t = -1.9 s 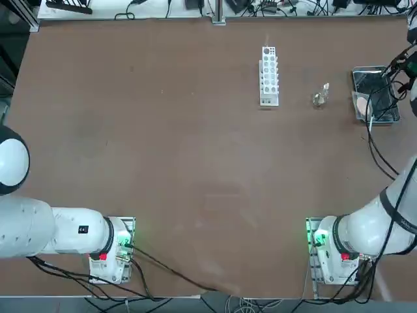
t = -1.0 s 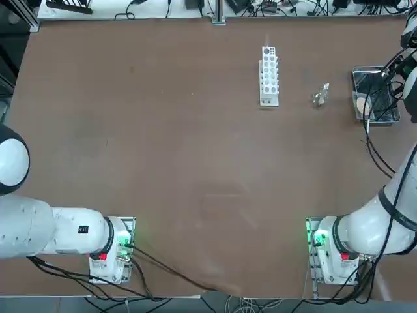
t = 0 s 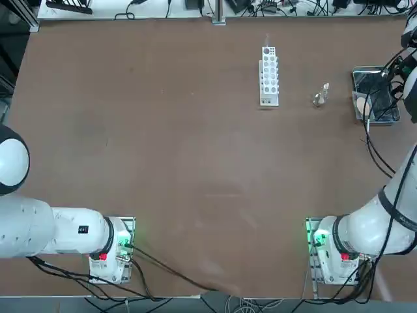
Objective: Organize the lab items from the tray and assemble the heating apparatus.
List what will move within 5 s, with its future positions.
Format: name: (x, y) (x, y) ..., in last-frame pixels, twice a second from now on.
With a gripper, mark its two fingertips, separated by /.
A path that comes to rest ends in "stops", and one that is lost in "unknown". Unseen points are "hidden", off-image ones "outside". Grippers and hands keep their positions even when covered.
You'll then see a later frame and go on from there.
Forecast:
black wire tripod stand: (390, 99) (390, 99) (390, 99) (390, 99) (390, 99) (390, 99) (390, 99) (390, 96) (388, 85) (385, 60) (370, 50)
right gripper: (384, 80)/(393, 94) (384, 79)/(392, 93) (385, 78)/(392, 92) (386, 78)/(392, 91) (388, 80)/(392, 90) (389, 83)/(391, 89) (389, 84)/(391, 88) (389, 82)/(391, 86) (387, 70)/(389, 74) (383, 45)/(385, 48) (367, 35)/(370, 38)

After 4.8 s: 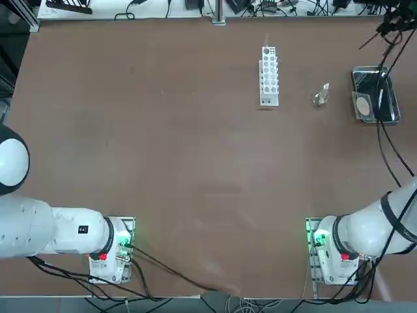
black wire tripod stand: (383, 47) (357, 53) (339, 66) (334, 79) (332, 84) (331, 90) (329, 95) (326, 96) (322, 94) stops
right gripper: (381, 32)/(383, 35) (354, 38)/(356, 41) (335, 51)/(338, 54) (329, 65)/(332, 68) (328, 71)/(330, 74) (326, 77)/(329, 80) (324, 82)/(326, 85) (322, 84)/(325, 87) (319, 82)/(328, 87) (331, 79)/(344, 81) (343, 77)/(360, 76)

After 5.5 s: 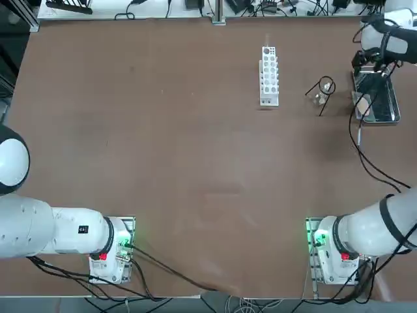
square wire gauze with white centre: (363, 106) (363, 106) (363, 106) (363, 106) (363, 106) (363, 106) (364, 106) (365, 104) (366, 102) (367, 98) (370, 93)
right gripper: (355, 74)/(376, 70) (353, 85)/(370, 83) (350, 95)/(365, 95) (348, 103)/(360, 105) (348, 106)/(358, 108) (350, 109)/(358, 110) (354, 108)/(357, 110) (355, 106)/(358, 107) (356, 104)/(359, 105) (358, 99)/(361, 100) (361, 94)/(364, 95)

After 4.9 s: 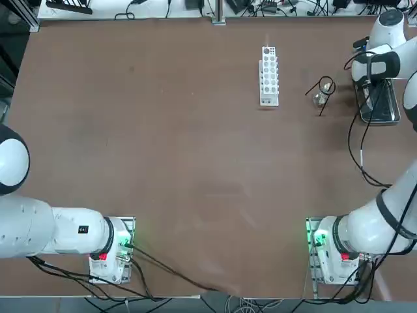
square wire gauze with white centre: (369, 95) (374, 88) (380, 74) (382, 63) hidden hidden hidden (322, 68) (323, 68) (324, 70) (325, 74)
right gripper: (360, 95)/(363, 96) (367, 89)/(369, 90) (374, 72)/(377, 74) (370, 53)/(373, 55) (355, 40)/(358, 43) (340, 27)/(343, 30) (324, 49)/(326, 52) (316, 65)/(317, 68) (315, 69)/(316, 72) (316, 72)/(317, 74) (317, 75)/(318, 78)

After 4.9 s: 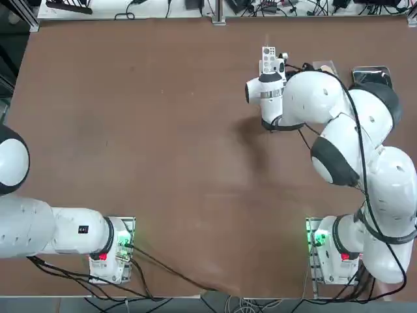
square wire gauze with white centre: (325, 73) (326, 76) (325, 78) (324, 80) (324, 81) (323, 83) (323, 84) hidden (323, 84) stops
right gripper: (317, 74)/(318, 77) (317, 77)/(319, 79) (317, 79)/(318, 81) (317, 80)/(318, 83) (318, 76)/(318, 87) (318, 73)/(318, 93) (318, 68)/(319, 89) (321, 54)/(324, 76) (340, 33)/(332, 33) (345, 34)/(338, 23) (348, 29)/(355, 20)

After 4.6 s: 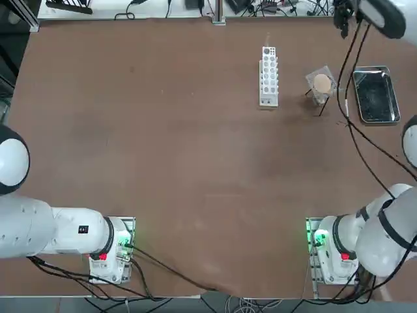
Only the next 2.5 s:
right gripper: (344, 37)/(340, 25) (349, 27)/(360, 19) (354, 18)/(380, 13) (359, 16)/(389, 14) (363, 24)/(387, 22) (366, 23)/(390, 22)

